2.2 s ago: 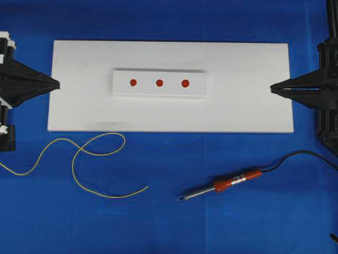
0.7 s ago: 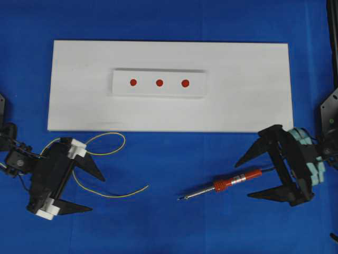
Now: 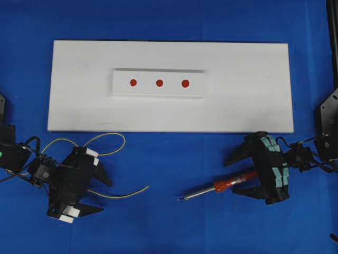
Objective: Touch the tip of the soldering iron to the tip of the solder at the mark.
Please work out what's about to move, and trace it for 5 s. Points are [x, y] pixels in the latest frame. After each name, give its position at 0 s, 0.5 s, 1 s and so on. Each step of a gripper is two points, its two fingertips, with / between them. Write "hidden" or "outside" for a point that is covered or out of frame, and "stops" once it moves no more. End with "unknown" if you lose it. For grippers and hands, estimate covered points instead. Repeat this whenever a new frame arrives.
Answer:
red-handled soldering iron: [224, 185] [221, 180] [228, 180] [228, 146] [227, 112] [226, 84] [218, 81] [213, 79] [209, 79] [196, 81] [179, 86]
yellow solder wire: [78, 161] [79, 161] [76, 159] [72, 146] [69, 132] [66, 121] stops
robot's left gripper: [110, 186]/[99, 213] [107, 198]/[106, 201] [101, 198]/[99, 201] [87, 185]/[86, 189] [87, 129]/[87, 133] [89, 86]/[90, 89] [92, 90]/[93, 94] [106, 96]/[107, 99] [109, 99]/[110, 102] stops
robot's right gripper: [236, 194]/[228, 165] [230, 185]/[229, 180] [235, 183]/[234, 179] [244, 164]/[243, 159] [240, 119]/[240, 114] [226, 84]/[227, 79] [219, 83]/[220, 79] [218, 85]/[218, 80] [214, 84]/[215, 80] [200, 88]/[201, 83] [182, 90]/[182, 86]

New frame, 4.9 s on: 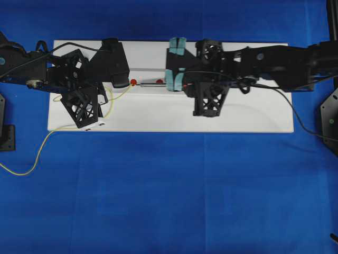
red-handled soldering iron: [180, 86] [176, 86] [176, 86] [176, 86] [176, 86] [176, 86] [175, 86] [175, 86] [175, 85] [188, 81] [204, 76]
yellow solder wire: [69, 122] [69, 122] [69, 122] [69, 122] [69, 122] [69, 122] [69, 122] [67, 121] [61, 120] stops
robot's left gripper: [109, 99]/[110, 102] [110, 99]/[111, 102] [112, 99]/[112, 102] [111, 99]/[112, 102] [111, 99]/[112, 102] [111, 99]/[112, 102] [111, 99]/[112, 102] [102, 94]/[102, 97] [74, 91]/[75, 94] [74, 91]/[74, 94] [77, 92]/[78, 95]
robot's right gripper: [184, 90]/[185, 86] [182, 90]/[183, 86] [183, 90]/[184, 86] [184, 90]/[184, 85] [184, 90]/[185, 85] [184, 90]/[185, 85] [184, 89]/[184, 85] [183, 90]/[184, 86] [183, 89]/[184, 85] [203, 80]/[204, 76] [215, 79]/[216, 75]

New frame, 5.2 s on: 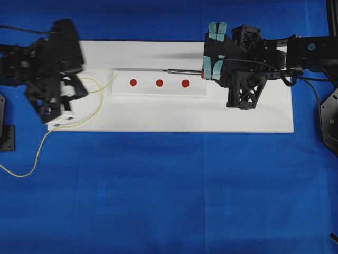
red-handled soldering iron: [211, 74] [213, 75] [215, 76] [210, 80] [205, 83] [203, 84] stops
yellow solder wire: [61, 120] [69, 119] [77, 119] [77, 119] [77, 119] [77, 119] [77, 119] [77, 119] [77, 119] [74, 119] [72, 119]
robot's left gripper: [92, 91]/[93, 94] [130, 95]/[131, 98] [139, 99]/[139, 102] [138, 99]/[139, 102] [138, 99]/[139, 102] [139, 99]/[140, 102] [138, 99]/[139, 102] [138, 99]/[139, 102] [138, 99]/[138, 102] [137, 98]/[138, 101] [132, 95]/[133, 98]
robot's right gripper: [216, 79]/[217, 74] [218, 80]/[219, 75] [220, 81]/[221, 77] [218, 85]/[219, 81] [211, 89]/[212, 85] stops

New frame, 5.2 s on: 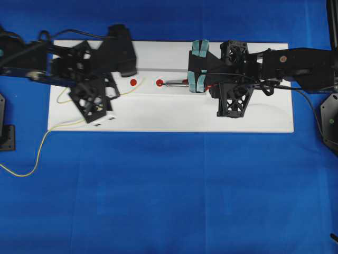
red-handled soldering iron: [202, 85] [206, 84] [239, 77] [248, 76] [247, 78] [242, 80] [237, 83] [231, 86] stops
yellow solder wire: [71, 119] [68, 119] [67, 119] [72, 119] [86, 113] stops
robot's left gripper: [119, 93]/[120, 96] [109, 92]/[110, 95] [105, 93]/[106, 96] [126, 93]/[127, 96] [166, 99]/[167, 102] stops
robot's right gripper: [210, 91]/[211, 86] [210, 88]/[211, 84] [246, 83]/[247, 78] [252, 82]/[253, 78] [252, 83]/[253, 79] [252, 85]/[253, 80] [241, 89]/[242, 85] [237, 92]/[238, 87] stops

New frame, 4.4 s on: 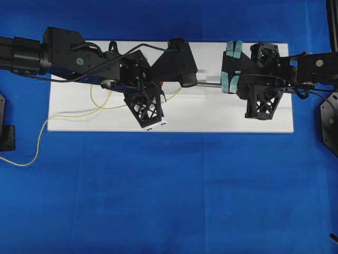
red-handled soldering iron: [230, 86] [230, 86] [230, 86] [230, 86] [230, 86] [239, 82] [256, 80] [250, 122] [240, 165] [227, 187] [224, 190]
yellow solder wire: [88, 112] [88, 112] [88, 112] [87, 112] [78, 112] [76, 112] [74, 112] [70, 131] [69, 152] [70, 160] [71, 159]
robot's left gripper: [164, 100]/[165, 103] [164, 100]/[165, 103] [164, 100]/[165, 103] [164, 98]/[165, 101] [136, 93]/[136, 96] [133, 93]/[134, 96] [126, 94]/[127, 97] [111, 135]/[112, 138] [93, 196]/[93, 199] [102, 199]/[101, 202] [102, 190]/[99, 210]
robot's right gripper: [237, 92]/[238, 88] [237, 92]/[238, 87] [237, 92]/[238, 87] [237, 92]/[238, 87] [237, 91]/[238, 87] [244, 87]/[245, 83] [259, 86]/[260, 81] [253, 121]/[253, 117] [248, 177]/[247, 172] [232, 191]/[232, 187] [228, 197]/[227, 187]

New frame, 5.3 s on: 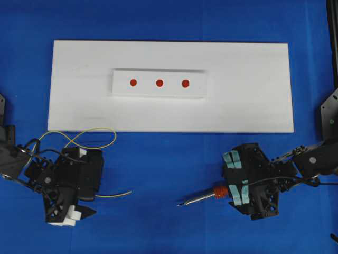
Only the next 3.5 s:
robot's left gripper: [101, 182]/[95, 215] [98, 133]/[88, 170] [55, 77]/[51, 116] [42, 82]/[39, 119] stops
robot's right gripper: [230, 208]/[225, 175] [235, 152]/[234, 116] [279, 107]/[283, 69] [277, 120]/[277, 86] [272, 118]/[273, 85] stops

